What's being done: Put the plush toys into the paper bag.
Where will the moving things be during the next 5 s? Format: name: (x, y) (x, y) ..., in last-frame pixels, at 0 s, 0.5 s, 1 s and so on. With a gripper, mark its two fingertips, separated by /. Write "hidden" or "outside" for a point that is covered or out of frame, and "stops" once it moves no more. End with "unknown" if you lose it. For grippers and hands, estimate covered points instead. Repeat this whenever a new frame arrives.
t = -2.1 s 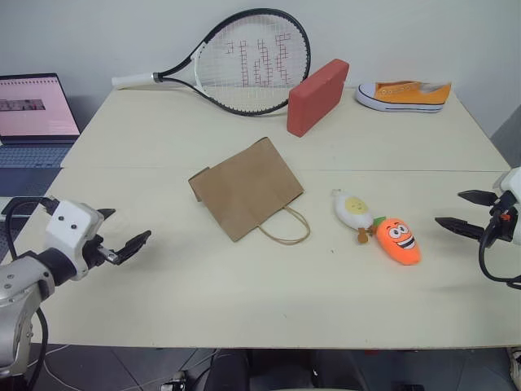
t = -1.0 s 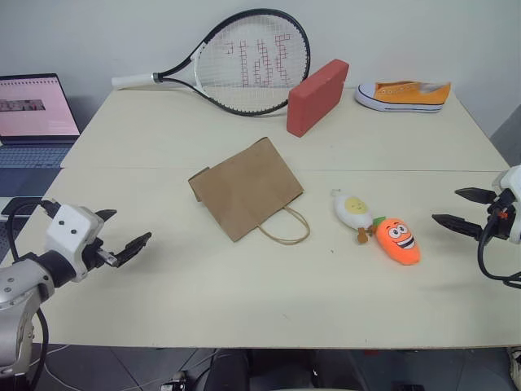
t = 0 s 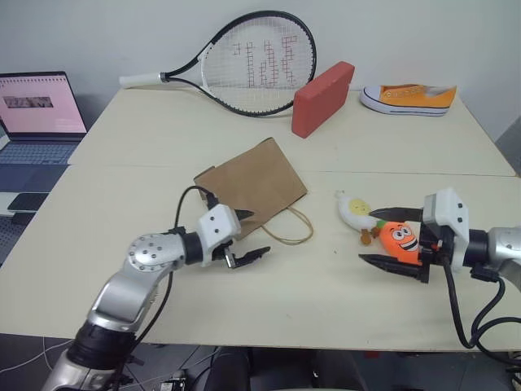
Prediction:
left gripper: (254, 213)/(270, 248) (294, 210)/(307, 244) (298, 218)/(307, 241) (301, 231)/(305, 235) (300, 209)/(304, 213) (303, 201)/(306, 204) (299, 191)/(302, 194) (290, 168)/(293, 171) (264, 105)/(268, 108) (265, 100)/(269, 103) (279, 133)/(283, 137)
right gripper: (368, 213)/(358, 255) (353, 239)/(343, 282) (354, 244)/(343, 287) (356, 244)/(344, 286) (323, 232)/(308, 271) (291, 225)/(277, 252) (275, 218)/(272, 221) (262, 213)/(259, 217) (266, 214)/(263, 217) (271, 213)/(266, 218) (302, 204)/(289, 223)

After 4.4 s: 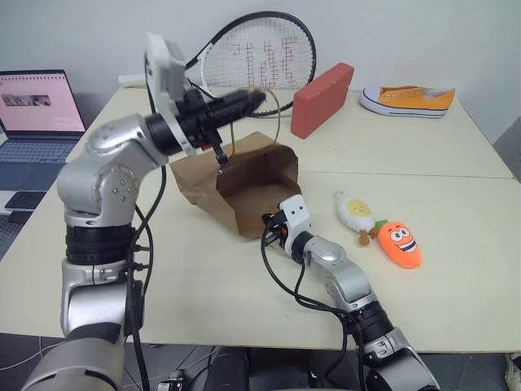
brown paper bag: (239, 184) (243, 187) (247, 191) (247, 191) (245, 191) (245, 190) (246, 190) (247, 191) (247, 189) (249, 194) (249, 195)
white fried egg plush toy: (357, 214) (357, 214) (357, 214) (356, 214) (356, 213) (326, 213) (293, 208) (269, 200) (258, 199) (257, 204) (257, 205)
left gripper: (262, 93)/(266, 96) (276, 127)/(280, 130) (289, 160)/(294, 164) (288, 167)/(292, 170) (280, 166)/(284, 169) (282, 163)/(286, 166) (285, 161)/(289, 165) (290, 162)/(294, 165) (291, 165)/(295, 168) (295, 173)/(299, 177) (296, 175)/(300, 179)
right gripper: (265, 214)/(261, 218) (296, 206)/(285, 222) (327, 197)/(308, 227) (350, 203)/(335, 228) (361, 209)/(354, 223) (333, 208)/(327, 219) (300, 201)/(294, 211) (274, 186)/(267, 200) (269, 181)/(257, 200) (350, 192)/(330, 221) (412, 233)/(386, 253)

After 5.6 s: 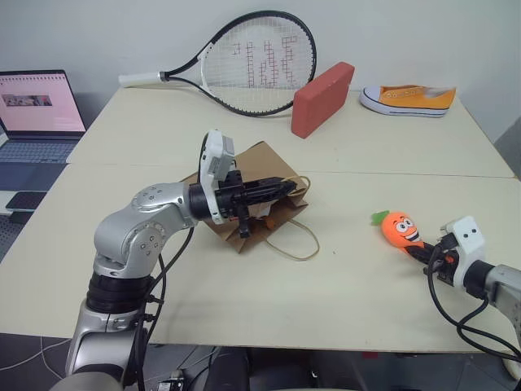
brown paper bag: (247, 195) (245, 195) (244, 195) (243, 194) (243, 193) (243, 193) (243, 193) (256, 188) (282, 181) (298, 185) (312, 189)
white fried egg plush toy: (257, 205) (255, 205) (253, 205) (251, 204) (250, 203) (249, 203) (249, 203) (261, 198) (279, 191) hidden hidden
orange carrot plush toy: (400, 231) (347, 220) (284, 208) (268, 202) (268, 200) (268, 198) (268, 198) (282, 188) (303, 173) hidden hidden
left gripper: (293, 182)/(297, 186) (291, 182)/(295, 185) (291, 184)/(295, 187) (292, 184)/(296, 188) (295, 185)/(299, 189) (298, 186)/(302, 189) (296, 186)/(301, 189) (290, 159)/(294, 162) (287, 115)/(292, 120) (299, 108)/(306, 115) (303, 101)/(317, 115)
right gripper: (418, 241)/(405, 248) (363, 227)/(353, 235) (299, 211)/(291, 218) (290, 205)/(279, 216) (303, 208)/(287, 227) (316, 210)/(296, 237) (307, 221)/(294, 237) (322, 207)/(319, 210) (353, 173)/(350, 177) (361, 161)/(358, 166) (372, 146)/(361, 153)

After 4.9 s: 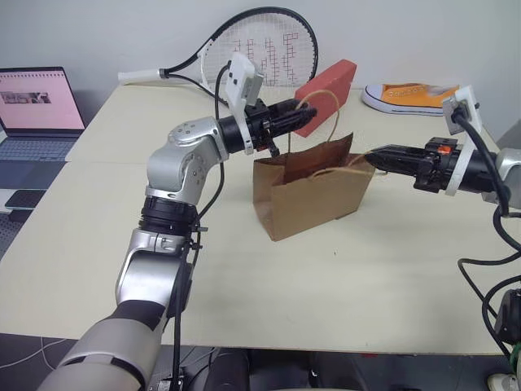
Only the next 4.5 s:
brown paper bag: (312, 189) (313, 189) (315, 188) (315, 188) (316, 188) (318, 189) (313, 187) (324, 208) (331, 216) (330, 214)
left gripper: (308, 103)/(317, 112) (279, 130)/(294, 148) (250, 165)/(265, 189) (257, 168)/(273, 190) (265, 175)/(284, 204) (275, 179)/(288, 192) (273, 182)/(278, 185) (283, 189)/(288, 193) (286, 195)/(291, 204) (278, 184)/(285, 214)
right gripper: (368, 152)/(364, 156) (371, 164)/(360, 189) (369, 187)/(358, 234) (368, 193)/(359, 239) (370, 195)/(361, 241) (370, 192)/(359, 238) (370, 187)/(355, 232) (419, 207)/(398, 255) (426, 215)/(403, 262) (419, 213)/(399, 258)

